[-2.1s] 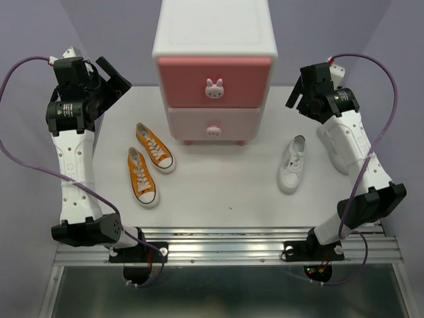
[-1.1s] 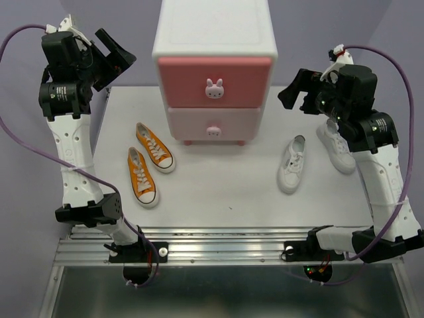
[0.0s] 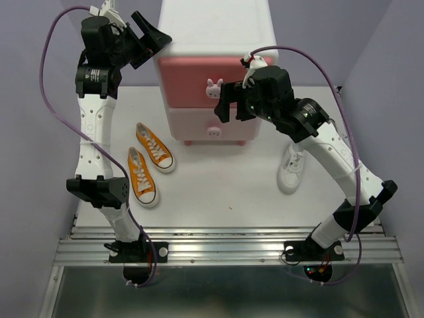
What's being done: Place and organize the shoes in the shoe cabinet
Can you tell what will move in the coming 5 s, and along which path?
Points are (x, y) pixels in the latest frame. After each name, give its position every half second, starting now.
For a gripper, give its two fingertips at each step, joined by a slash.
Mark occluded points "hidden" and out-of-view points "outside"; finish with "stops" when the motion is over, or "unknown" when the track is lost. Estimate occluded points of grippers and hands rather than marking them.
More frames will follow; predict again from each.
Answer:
dark pink drawer: (215, 82) (215, 82) (215, 82) (215, 82) (216, 87) (217, 100) (216, 110) (215, 117) (218, 120) stops
robot's right gripper: (215, 110)/(239, 104) (201, 101)/(228, 97) (201, 86)/(230, 87) (207, 83)/(223, 84) (207, 92)/(224, 92) (204, 118)/(222, 117) (202, 148)/(220, 146) (202, 164)/(219, 162) (209, 168)/(225, 165) (212, 170)/(228, 167) (208, 183)/(236, 173)

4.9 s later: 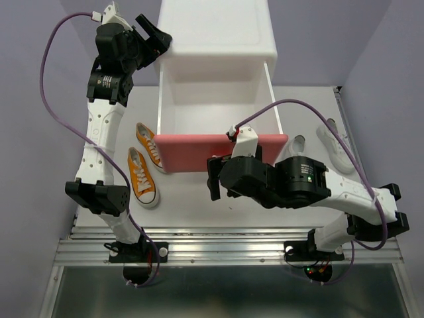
white sneaker: (291, 164) (291, 164) (291, 164) (291, 164) (291, 164) (291, 164) (291, 164) (291, 164) (294, 159) (306, 125) (325, 47)
robot's right gripper: (208, 181)/(237, 172) (194, 180)/(217, 159) (176, 118)/(207, 102) (238, 32)/(268, 37) (300, 67)/(323, 81) (288, 154)/(311, 162) (288, 150)/(308, 157) (294, 156)/(303, 158) (297, 157)/(297, 157) (314, 120)/(314, 120) (346, 23)/(346, 23)

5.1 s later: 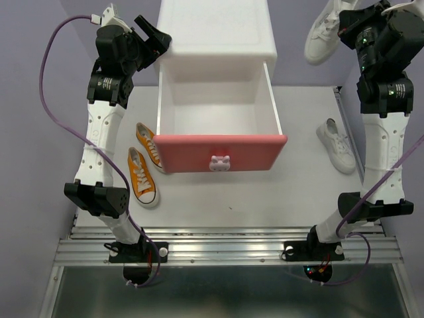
white sneaker: (329, 26) (272, 13) (198, 40) (183, 81) (186, 98) (186, 107) (185, 109) (184, 111) stops
robot's right gripper: (342, 10)/(342, 10) outside (211, 18)/(211, 18) (183, 80)/(183, 80) (190, 97)/(190, 97) (191, 105)/(191, 105) (189, 105)/(189, 105) (187, 107)/(187, 107) (183, 107)/(183, 107) (180, 100)/(190, 102) (178, 89)/(201, 91)

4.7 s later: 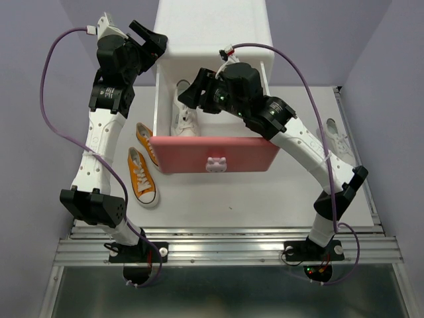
white sneaker: (337, 146) (337, 146) (337, 146) (337, 146) (337, 146) (337, 146) (336, 145) (333, 132) (338, 73) (299, 22) (238, 24)
white shoe cabinet: (213, 70) (213, 70) (213, 70) (211, 70) (208, 70) stops
robot's left gripper: (149, 54)/(165, 39) (149, 55)/(164, 39) (149, 55)/(164, 39) (148, 55)/(164, 39) (143, 57)/(159, 41) (141, 58)/(157, 42) (138, 59)/(153, 42) (137, 60)/(153, 43) (137, 60)/(152, 43) (138, 58)/(153, 41) (140, 58)/(155, 41)
robot's right gripper: (177, 98)/(192, 100) (179, 82)/(203, 83) (269, 18)/(294, 29) (336, 97)/(362, 105) (326, 135)/(350, 134) (323, 139)/(346, 138) (330, 139)/(338, 139) (330, 135)/(331, 135) (348, 68)/(349, 68) outside (246, 1)/(246, 2)

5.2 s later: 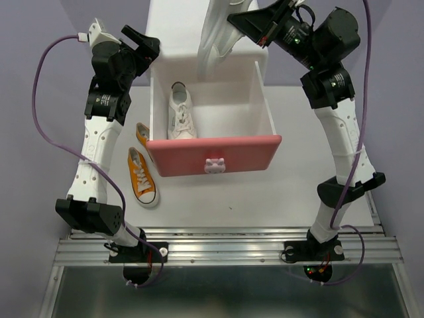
white sneaker: (220, 33) (208, 83) (213, 111) (215, 115) (216, 114) (216, 115) (216, 115) (215, 116) stops
robot's right gripper: (229, 15)/(229, 15) (209, 76)/(209, 76) (215, 108)/(215, 108) (218, 109)/(219, 109) (220, 104)/(221, 104) (216, 105)/(216, 104) (211, 104)/(212, 104) (203, 102)/(204, 102) (196, 102)/(197, 102) (187, 95)/(211, 84) (190, 71)/(213, 57)

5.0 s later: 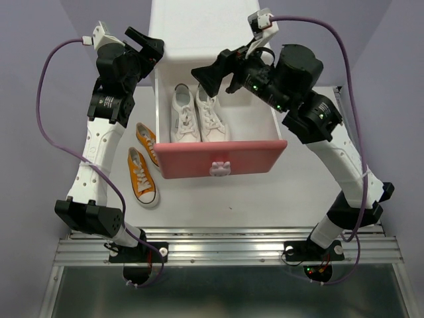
dark pink drawer: (219, 125) (219, 125) (219, 128) (219, 126) (218, 123) (211, 106) (210, 85) (205, 82) (206, 84) stops
white sneaker: (185, 117) (185, 118) (185, 120) (185, 118) (185, 117) (182, 95) hidden hidden hidden hidden hidden
white sneaker: (212, 116) (212, 116) (212, 118) (212, 116) (211, 114) (207, 93) hidden hidden hidden hidden hidden
robot's right gripper: (190, 71)/(213, 57) (187, 126)/(195, 102) (157, 197)/(156, 161) (167, 203)/(166, 167) (187, 208)/(189, 175) (169, 164)/(180, 134) (181, 95)/(202, 73) (179, 98)/(199, 77) (202, 154)/(222, 139) (200, 145)/(223, 141) (202, 131)/(215, 131)

